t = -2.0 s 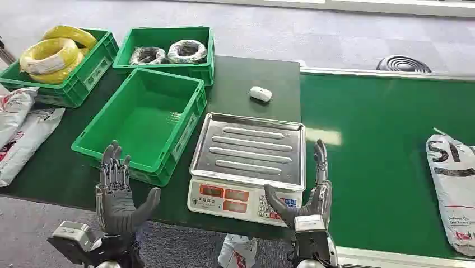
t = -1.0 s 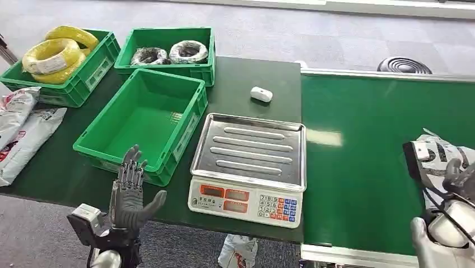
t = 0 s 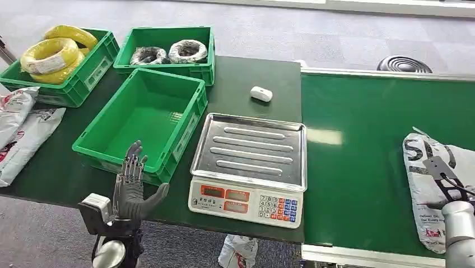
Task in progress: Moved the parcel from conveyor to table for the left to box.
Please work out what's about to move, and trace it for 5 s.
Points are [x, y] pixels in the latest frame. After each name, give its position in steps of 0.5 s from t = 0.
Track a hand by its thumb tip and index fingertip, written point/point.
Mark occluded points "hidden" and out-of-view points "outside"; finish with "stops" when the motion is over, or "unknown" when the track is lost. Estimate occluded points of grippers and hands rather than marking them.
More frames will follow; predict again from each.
white plastic mailer parcel: [445, 192] [442, 192] [441, 190] [441, 187] [460, 127] [425, 58] [255, 83] [233, 108] [240, 144] [242, 147] [246, 155]
left robot hand: [165, 186]/[140, 148] [160, 187]/[137, 149] [169, 184]/[142, 146] [163, 193]/[133, 152] [156, 195]/[122, 154] [152, 192]/[116, 153] [155, 186]/[120, 145] [155, 188]/[119, 147] [153, 192]/[118, 152] [153, 193]/[117, 151] [157, 190]/[118, 144]
right robot hand: [428, 205]/[472, 191] [413, 198]/[456, 185] [413, 204]/[453, 191] [423, 201]/[448, 191] [453, 144]/[468, 135] [410, 89]/[426, 74] [264, 132]/[265, 115] [243, 148]/[244, 124] [242, 162]/[253, 113] [284, 146]/[313, 123] [371, 116]/[428, 153]

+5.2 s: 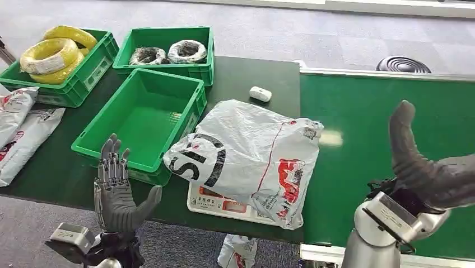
white plastic mailer parcel: [248, 158] [248, 158] [248, 158] [247, 159] [247, 158] [245, 158] [242, 159] [241, 144] [229, 114] [162, 120] [109, 125]
left robot hand: [158, 188]/[119, 141] [208, 167]/[179, 109] [273, 152]/[285, 100] [273, 171]/[296, 132] [269, 183]/[294, 150] [269, 183]/[290, 156] [269, 182]/[283, 161] [260, 154]/[266, 137] [229, 101]/[227, 85] [166, 107]/[163, 92] [113, 111]/[104, 96]
right robot hand: [406, 104]/[474, 166] [418, 128]/[474, 190] [403, 134]/[474, 184] [403, 134]/[474, 183] [402, 134]/[474, 183] [401, 134]/[474, 183] [402, 135]/[474, 183] [404, 136]/[474, 185] [404, 137]/[474, 183] [388, 138]/[474, 163] [373, 138]/[472, 145]

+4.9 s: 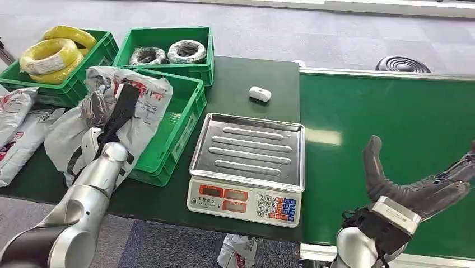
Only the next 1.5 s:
white plastic mailer parcel: [108, 124] [112, 127] [116, 129] [119, 130]
left robot hand: [116, 113]/[111, 98] [103, 105]/[76, 88] [90, 97]/[41, 78] [82, 92]/[21, 73]
right robot hand: [375, 138]/[474, 147] [365, 136]/[464, 136] [356, 134]/[455, 125] [350, 133]/[450, 118]

